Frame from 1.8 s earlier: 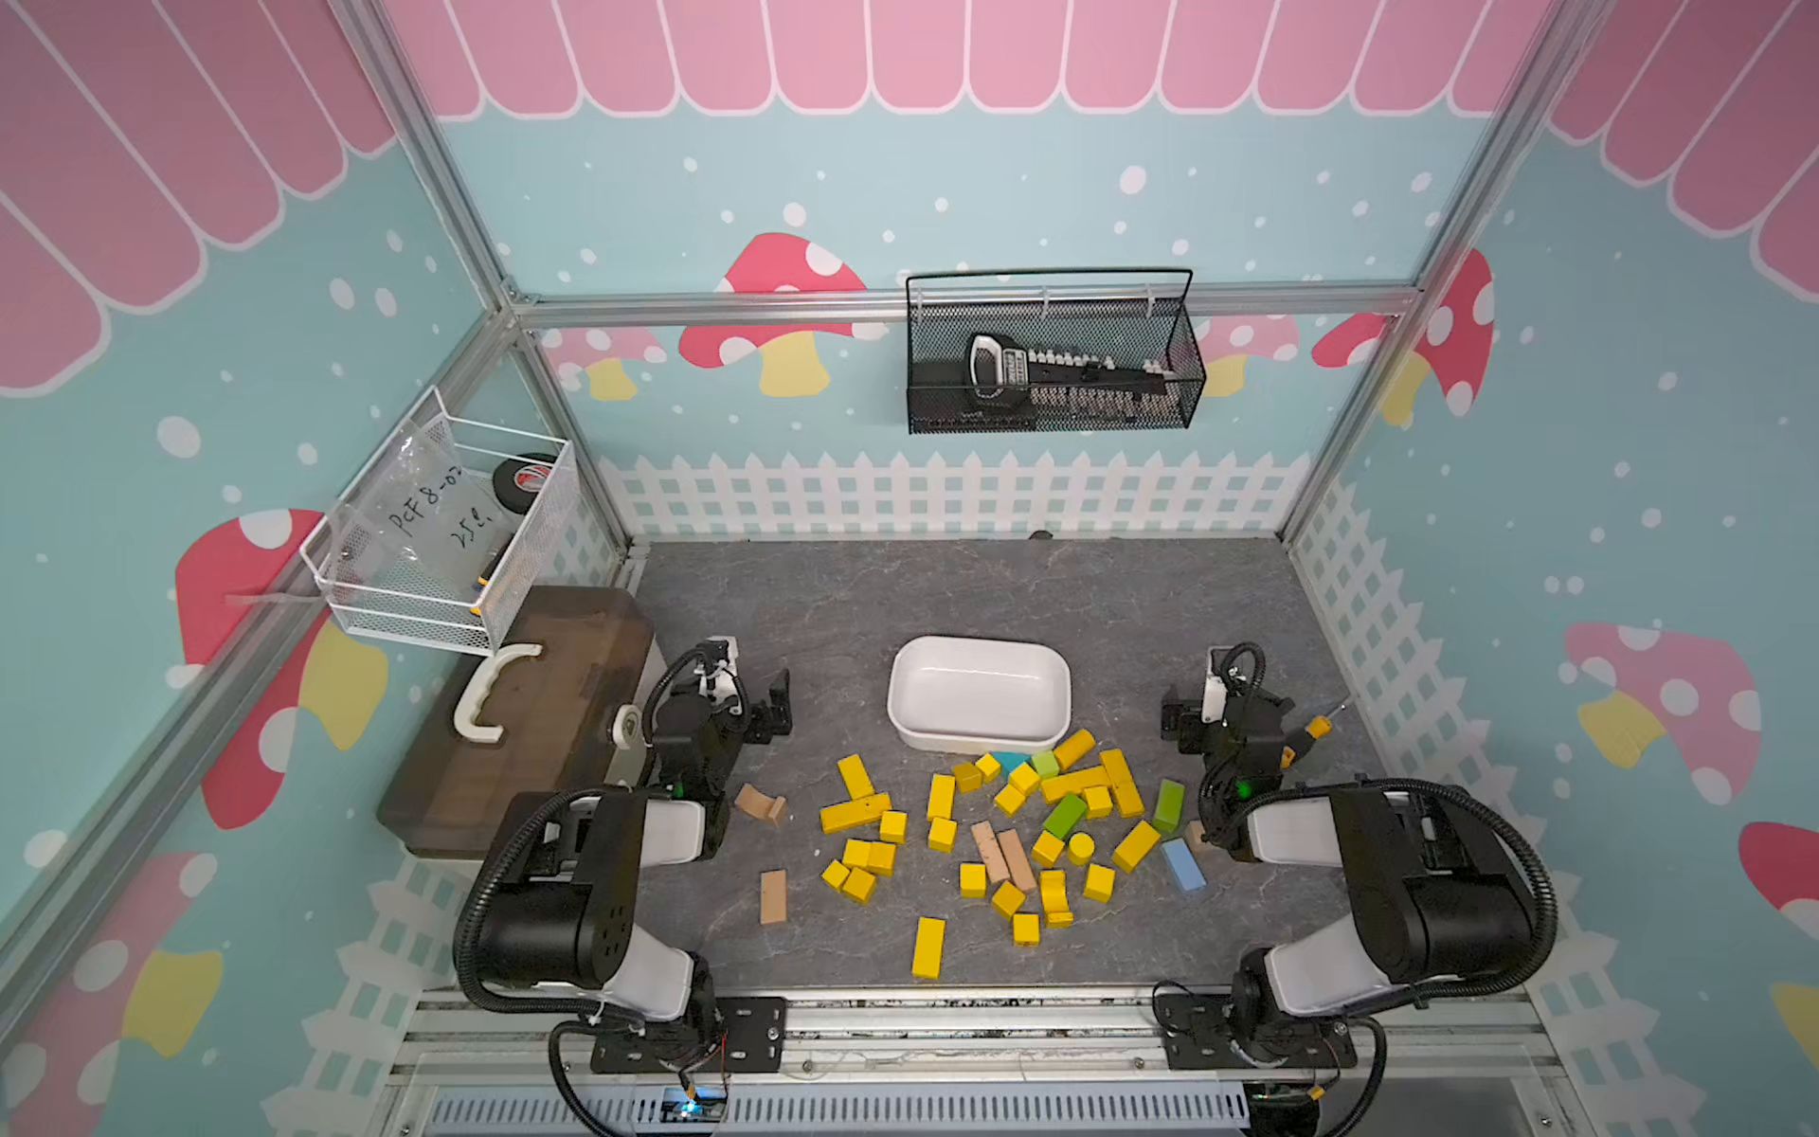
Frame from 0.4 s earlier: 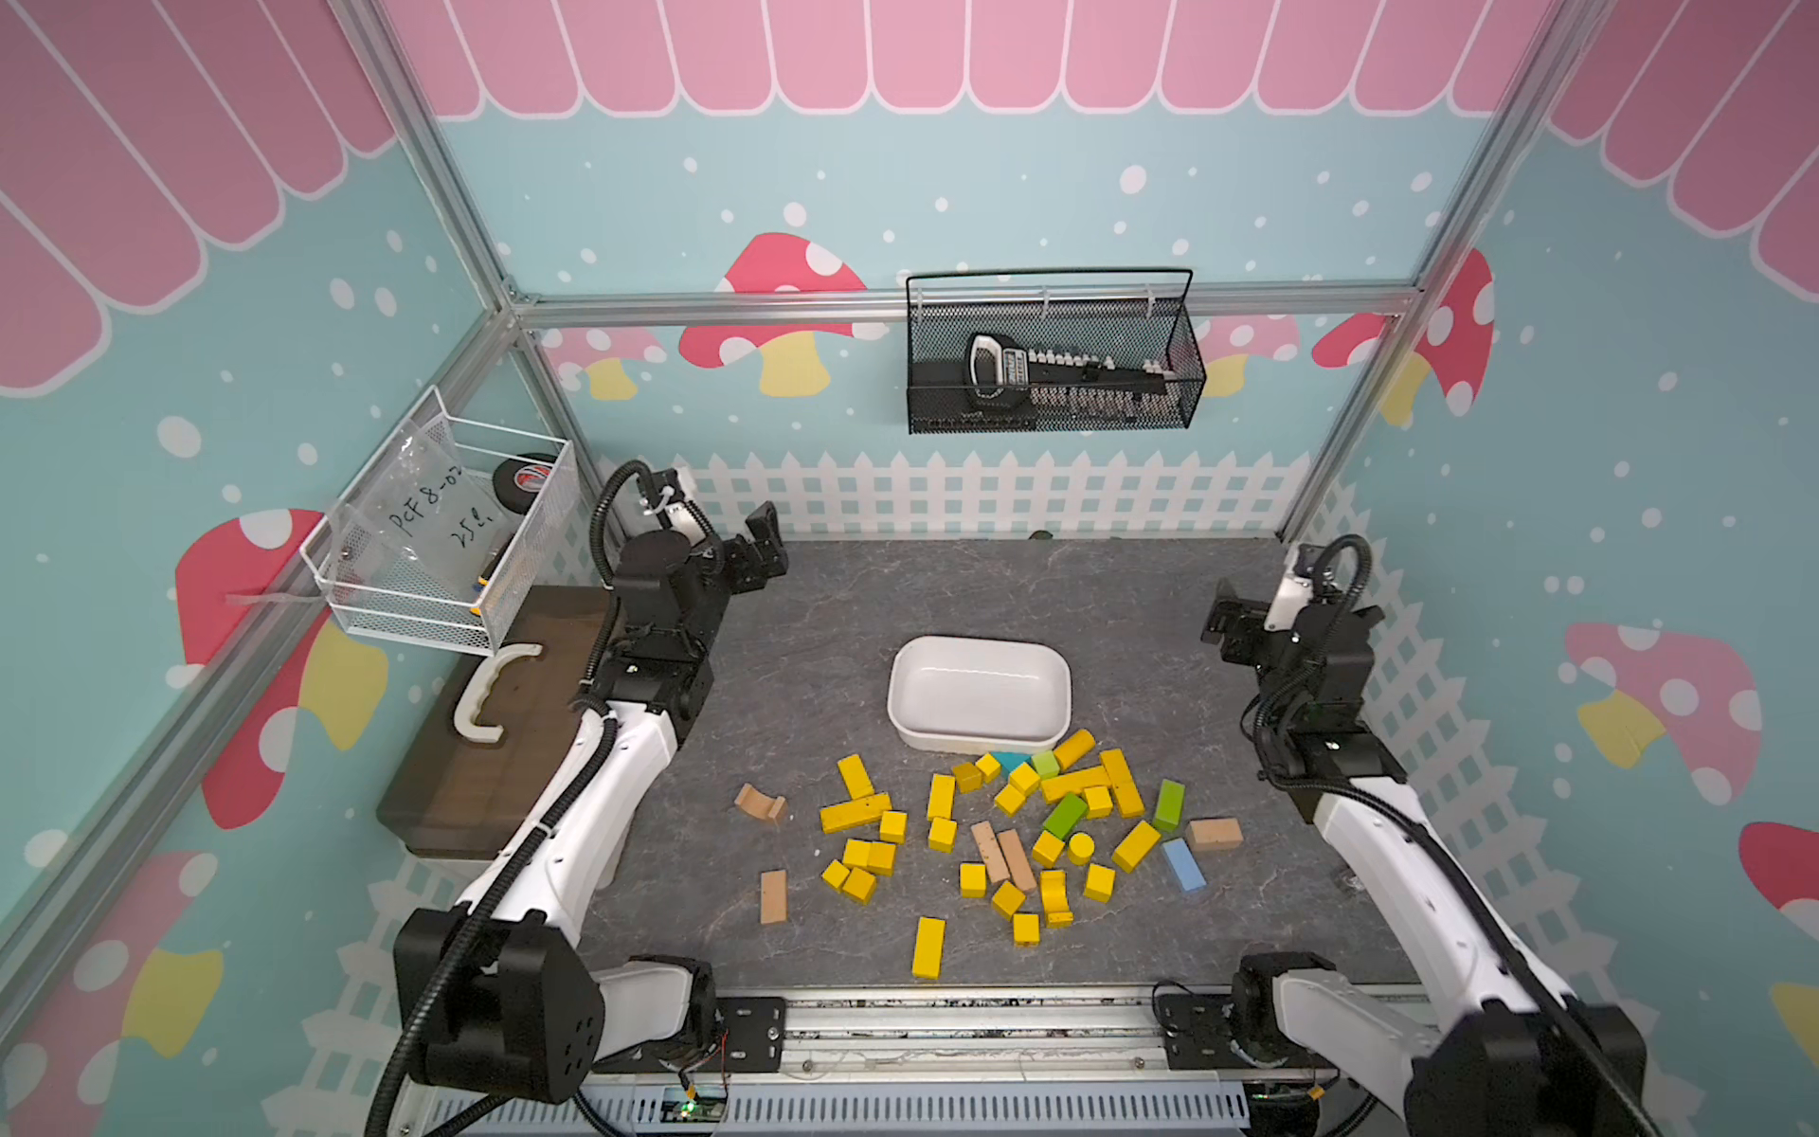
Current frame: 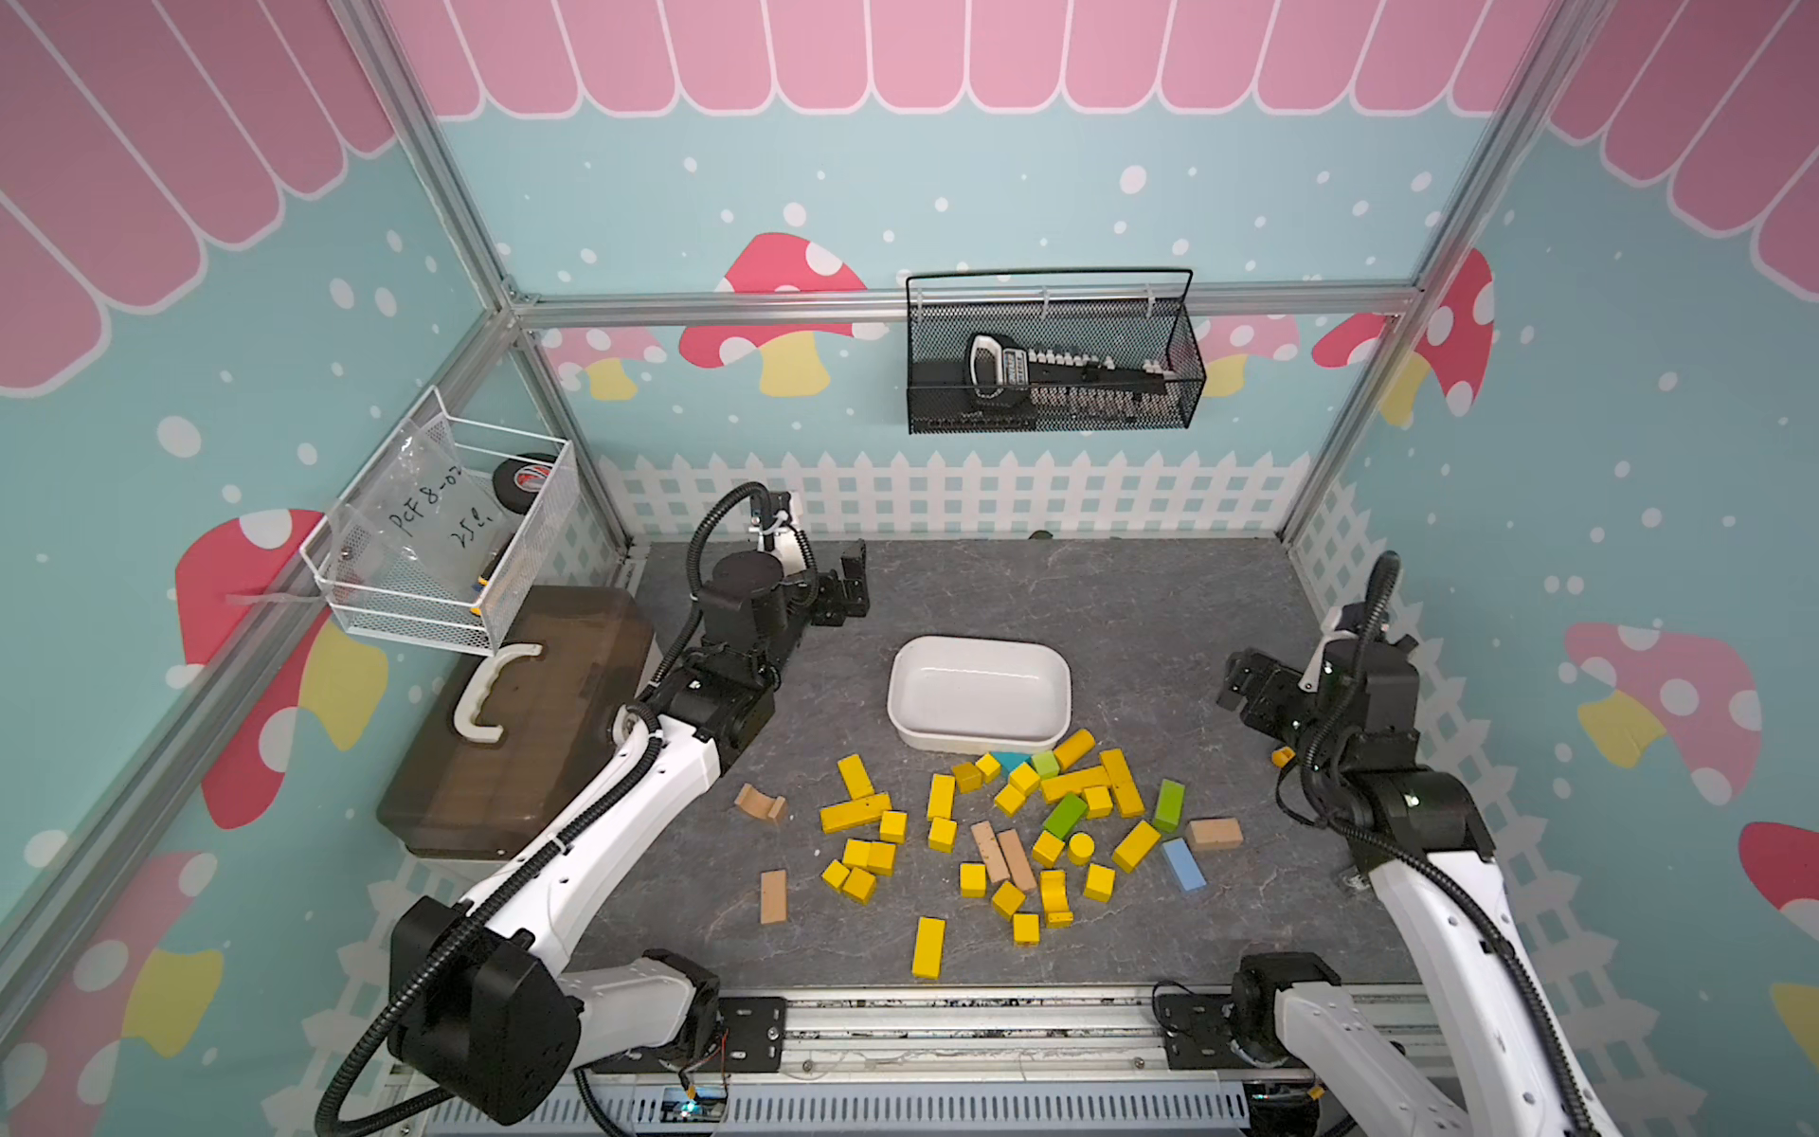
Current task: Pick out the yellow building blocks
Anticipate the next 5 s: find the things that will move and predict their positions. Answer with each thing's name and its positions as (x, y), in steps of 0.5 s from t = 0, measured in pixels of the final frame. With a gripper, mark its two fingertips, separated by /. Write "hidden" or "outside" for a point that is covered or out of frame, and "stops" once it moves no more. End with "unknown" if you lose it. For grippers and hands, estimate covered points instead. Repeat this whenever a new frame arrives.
long yellow block: (1120, 782) (1120, 782) (1120, 782) (1120, 782) (1120, 782) (1120, 782) (1130, 772) (1140, 762) (1135, 730) (1065, 673) (975, 652)
robot's left gripper: (785, 542)/(864, 546) (830, 552)/(905, 564) (815, 569)/(890, 579) (818, 567)/(893, 578) (810, 565)/(883, 573) (806, 565)/(878, 569) (805, 565)/(876, 568) (804, 565)/(875, 568) (802, 567)/(871, 565) (791, 571)/(855, 559) (791, 568)/(852, 553)
robot's right gripper: (1234, 659)/(1310, 693) (1167, 783)/(1239, 811) (1113, 800)/(1182, 808) (1105, 783)/(1155, 785) (1116, 785)/(1144, 785) (1110, 782)/(1138, 783) (1130, 793)/(1153, 794) (1139, 789)/(1157, 789) (1134, 742)/(1153, 743) (1062, 678)/(1079, 678) (948, 651)/(963, 652)

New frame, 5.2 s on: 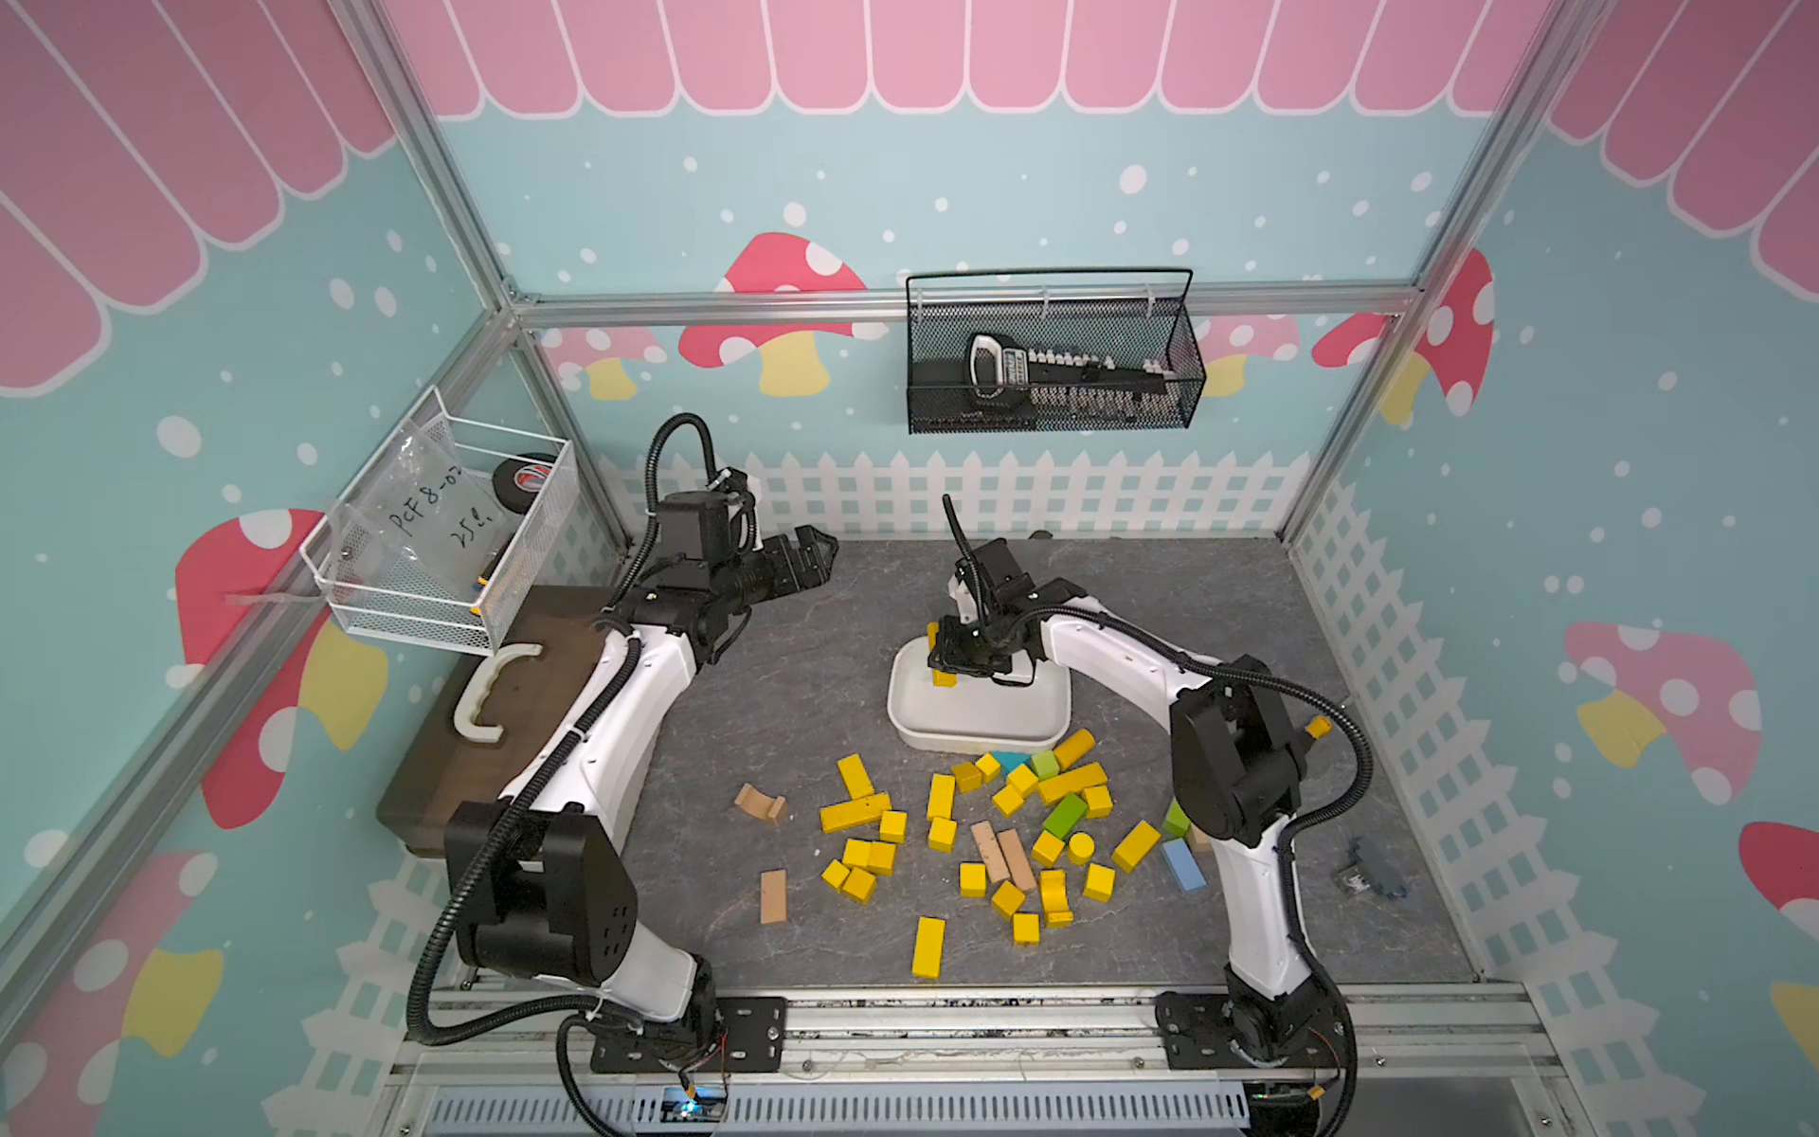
long yellow block: (941, 654) (936, 672) (932, 688) stops
robot's left gripper: (776, 561)/(835, 544) (769, 557)/(826, 538) (768, 554)/(825, 535) (770, 554)/(827, 535) (805, 559)/(863, 547) (861, 619)/(924, 622) (819, 733)/(879, 728) (832, 773)/(878, 769) stops
robot's right gripper: (931, 661)/(947, 663) (918, 674)/(933, 678) (915, 690)/(930, 695) (910, 681)/(939, 688) (1007, 701)/(1038, 699) (1092, 769)/(1126, 768) (1110, 767)/(1147, 769) stops

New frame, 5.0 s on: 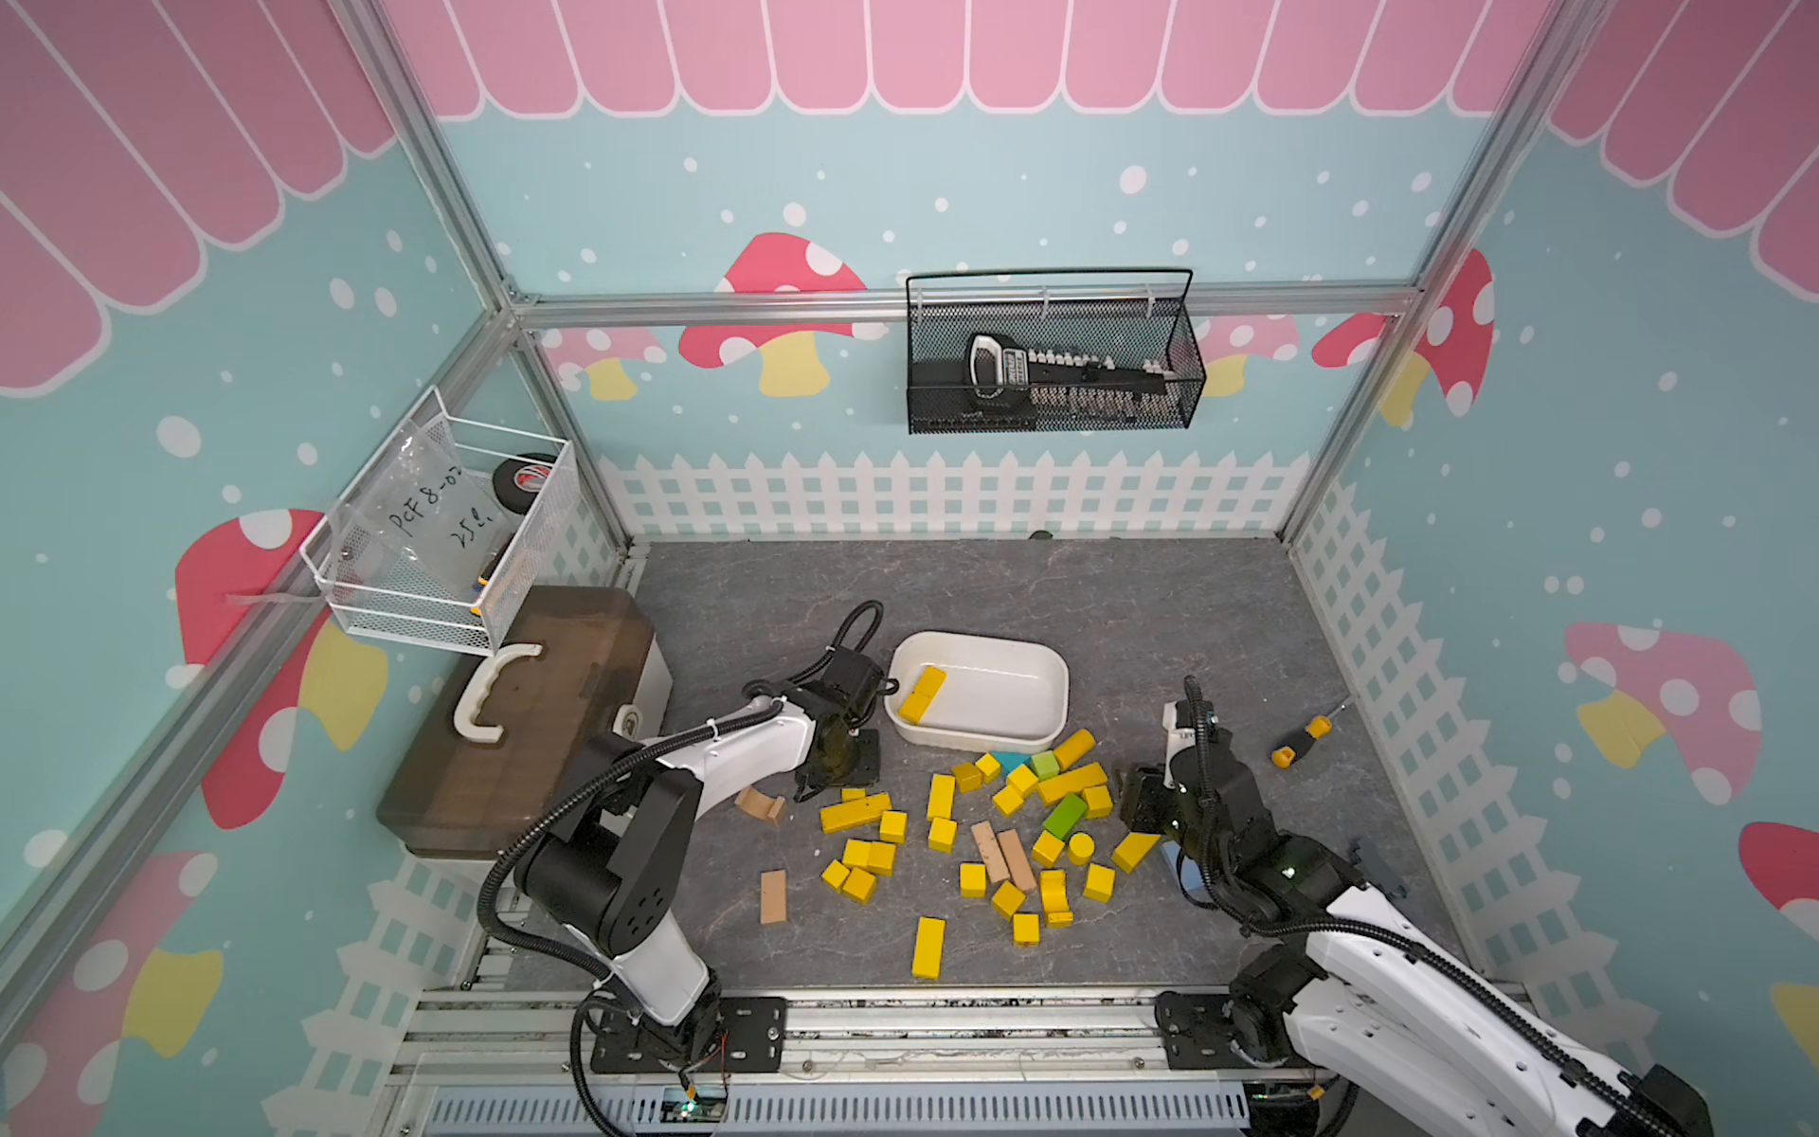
medium yellow block: (850, 779) (847, 779) (852, 762) (902, 688) (984, 669) (968, 685) (944, 682) stops
robot's left gripper: (842, 775)/(867, 774) (836, 775)/(862, 775) (841, 773)/(859, 773) (911, 656)/(930, 657) (980, 674)/(998, 676) (959, 685)/(976, 689) (935, 678)/(955, 683) (929, 669)/(959, 676) (896, 702)/(932, 707) (839, 784)/(880, 786) (837, 800)/(877, 801)

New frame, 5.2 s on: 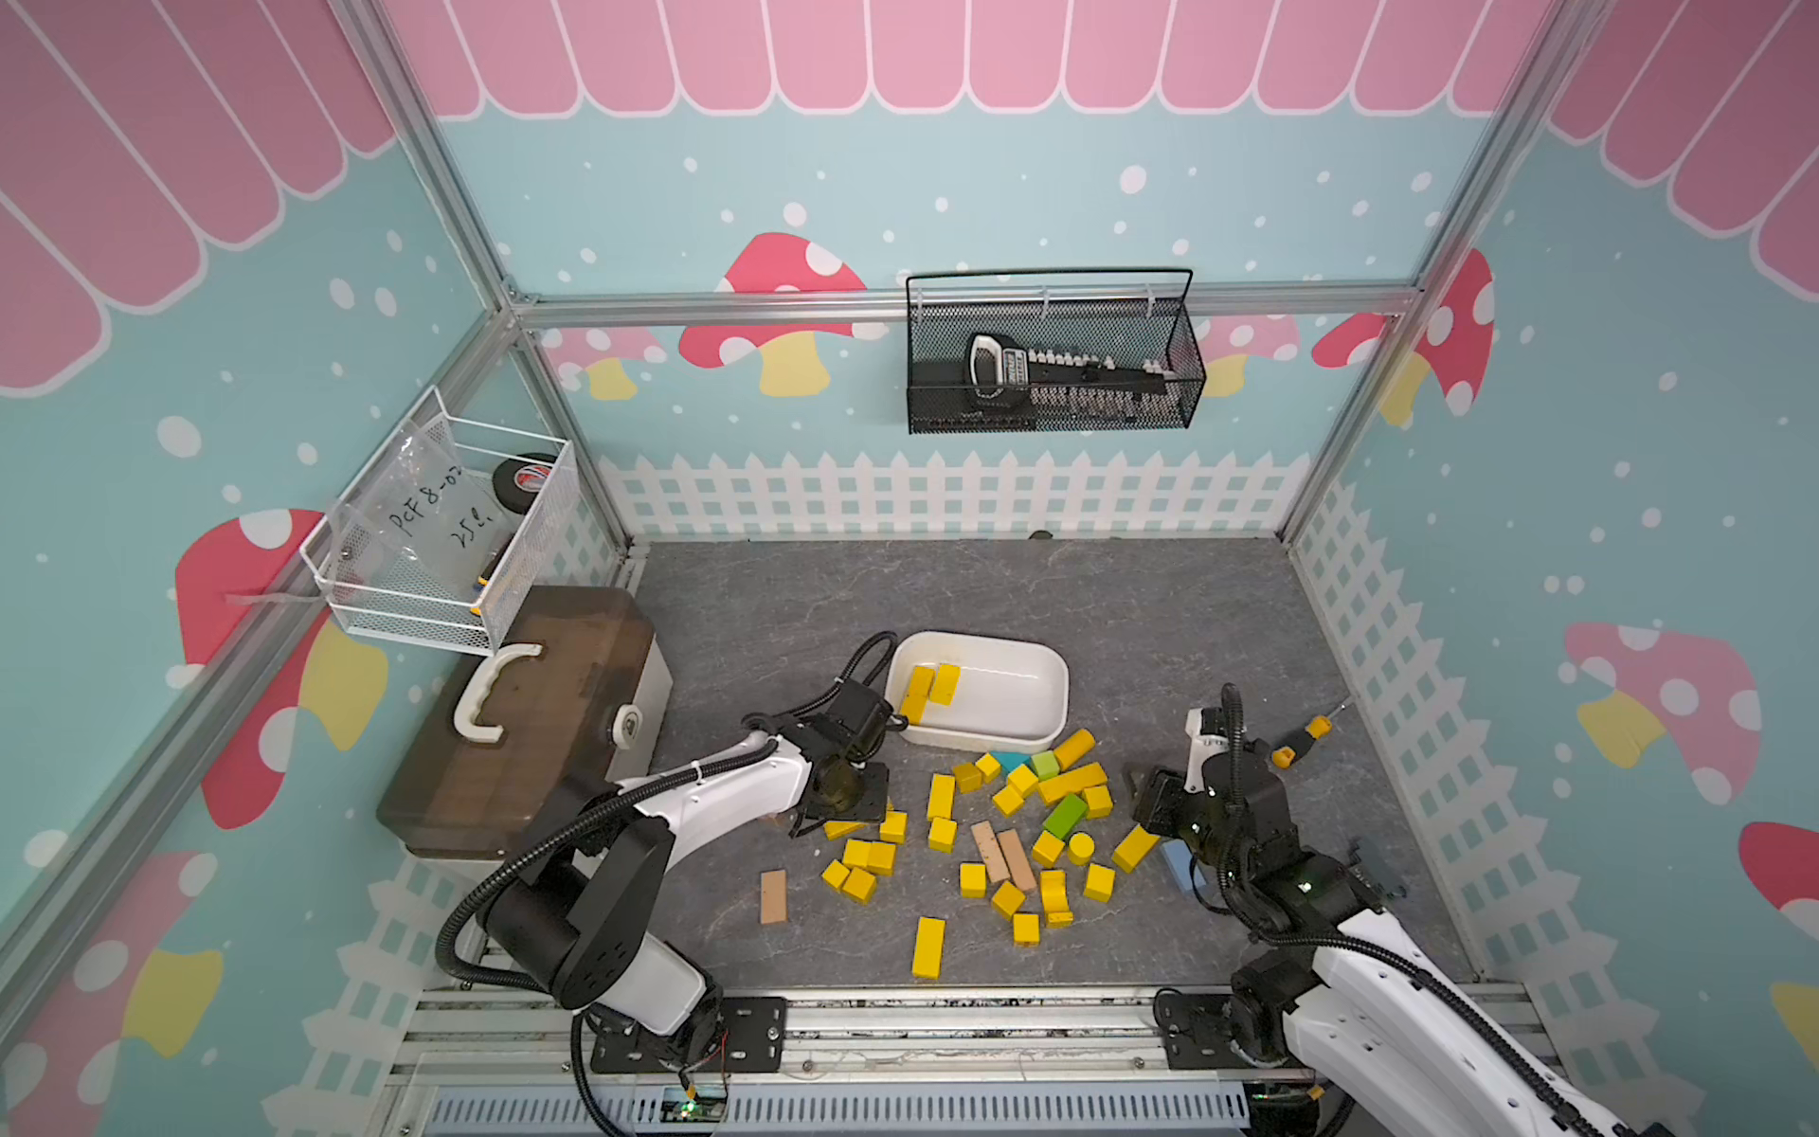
long yellow block: (855, 816) (860, 826) (864, 836) (863, 831) (865, 817) (932, 683) (980, 668) (985, 677) (975, 679) (964, 679) (957, 681)
robot's left gripper: (842, 803)/(881, 805) (852, 814)/(887, 815) (860, 811)/(880, 812) (848, 823)/(875, 825) (858, 801)/(878, 803) (925, 651)/(945, 654) (984, 654)/(1001, 658) (985, 671)/(1002, 675) (965, 670)/(982, 673) stops

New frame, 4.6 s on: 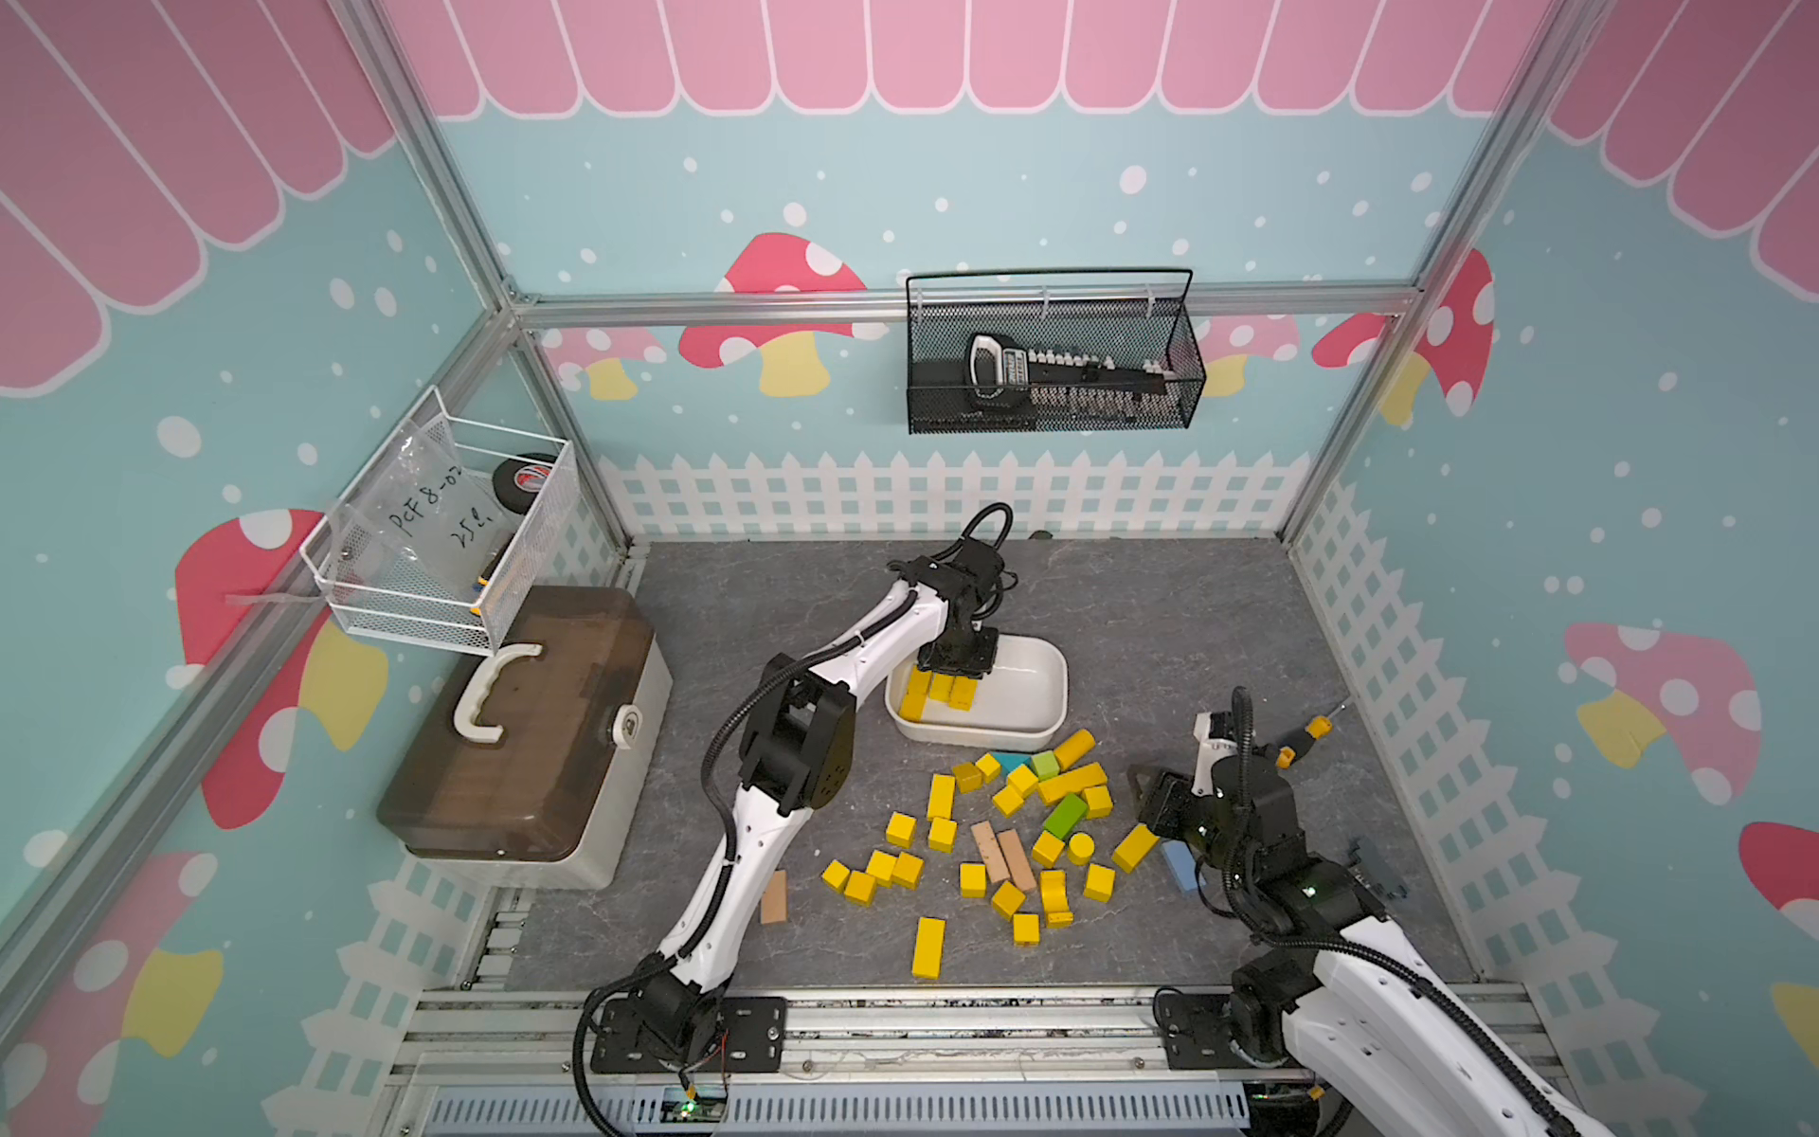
robot's left gripper: (961, 672)/(978, 675) (948, 671)/(971, 675) (948, 666)/(977, 670) (992, 660)/(1005, 662) (969, 670)/(985, 673) (971, 675)/(986, 677) (966, 681)/(986, 684) (969, 681)/(996, 684) (869, 730)/(913, 740) (792, 761)/(841, 771) (763, 755)/(813, 764)
robot's right gripper: (1131, 769)/(1168, 779) (1130, 769)/(1167, 779) (1131, 769)/(1168, 779) (1131, 769)/(1168, 779) (1132, 769)/(1169, 779) (1132, 769)/(1169, 779) (1133, 769)/(1170, 779) (1130, 773)/(1167, 783) (1086, 770)/(1122, 779) (1073, 737)/(1104, 751) (1070, 741)/(1095, 762)

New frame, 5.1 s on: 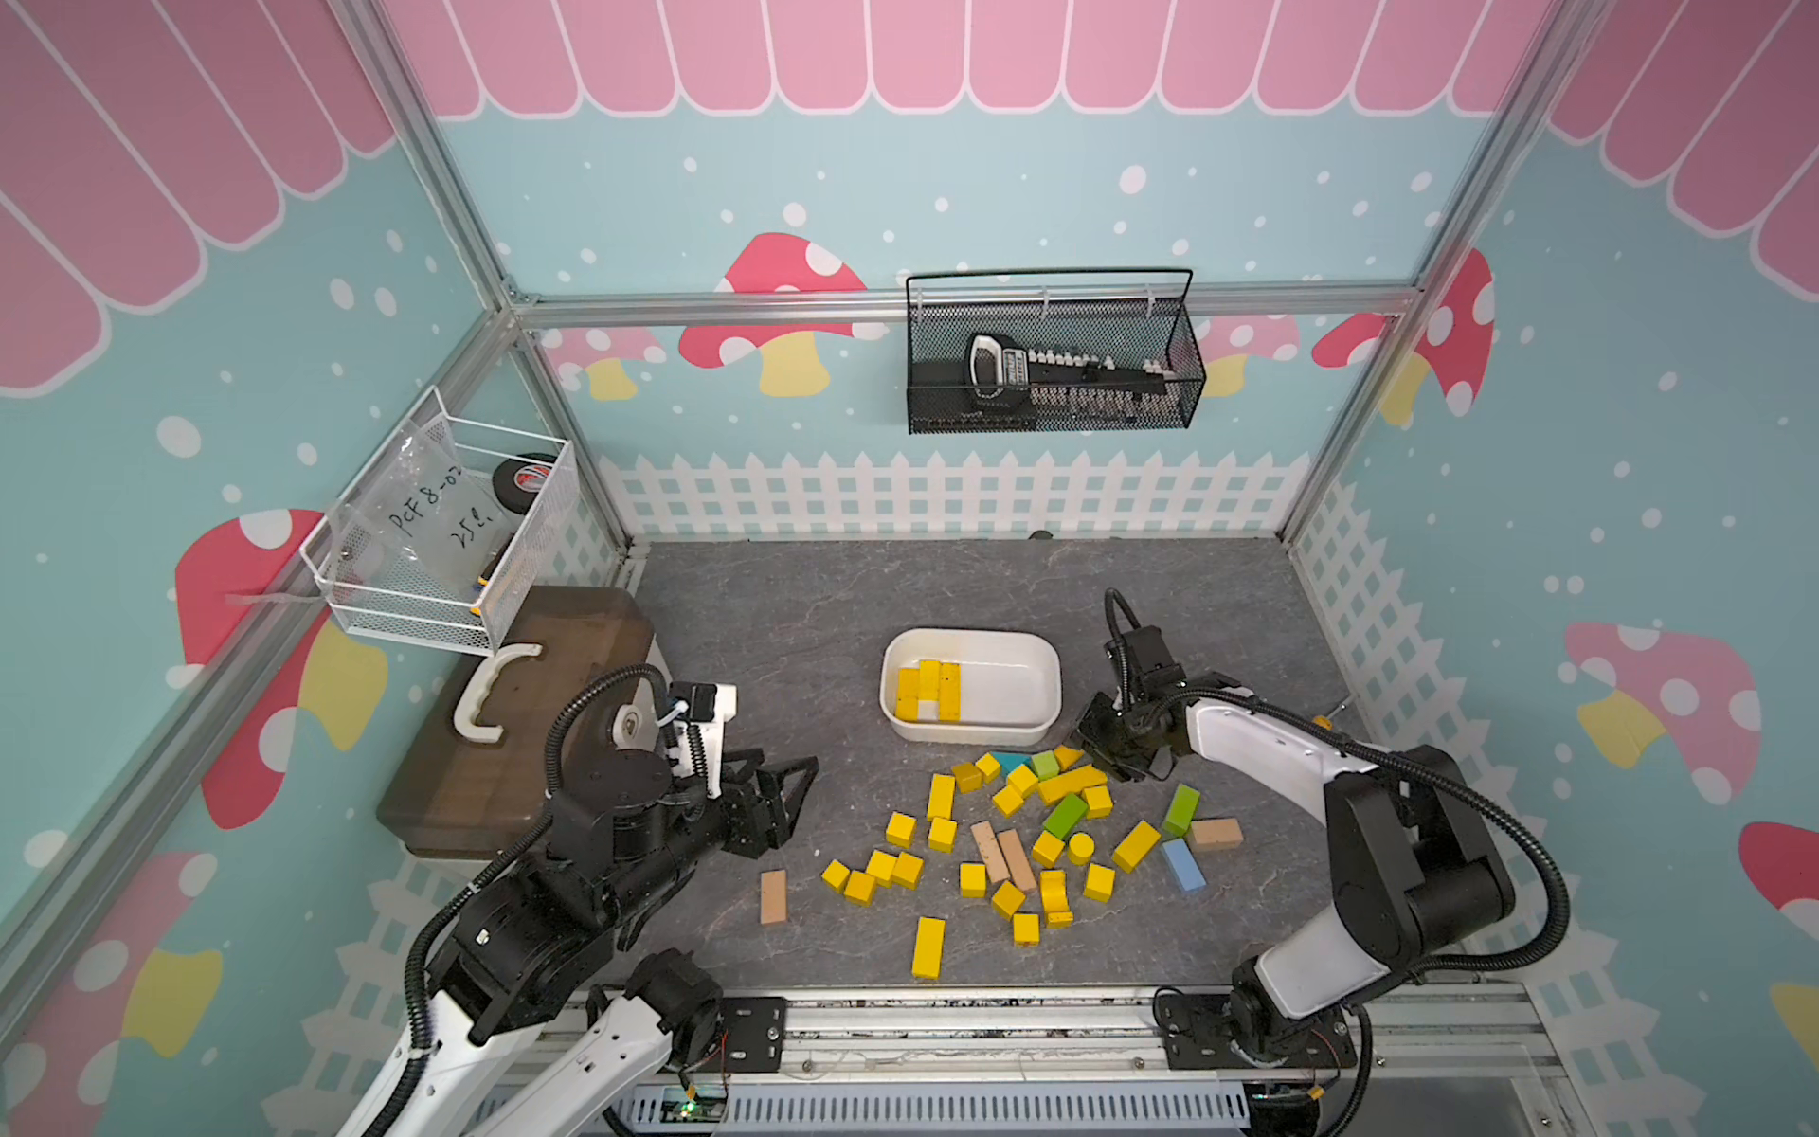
medium yellow block: (1072, 748) (1074, 750) (1084, 706) (1094, 662) (1015, 660) (983, 667) (975, 679) stops
robot's right gripper: (1066, 741)/(1091, 761) (1061, 746)/(1082, 762) (1079, 749)/(1094, 759) (1085, 658)/(1101, 663) (988, 642)/(1003, 642) (967, 685)/(981, 685) (966, 680)/(981, 682) (965, 679)/(981, 682) stops

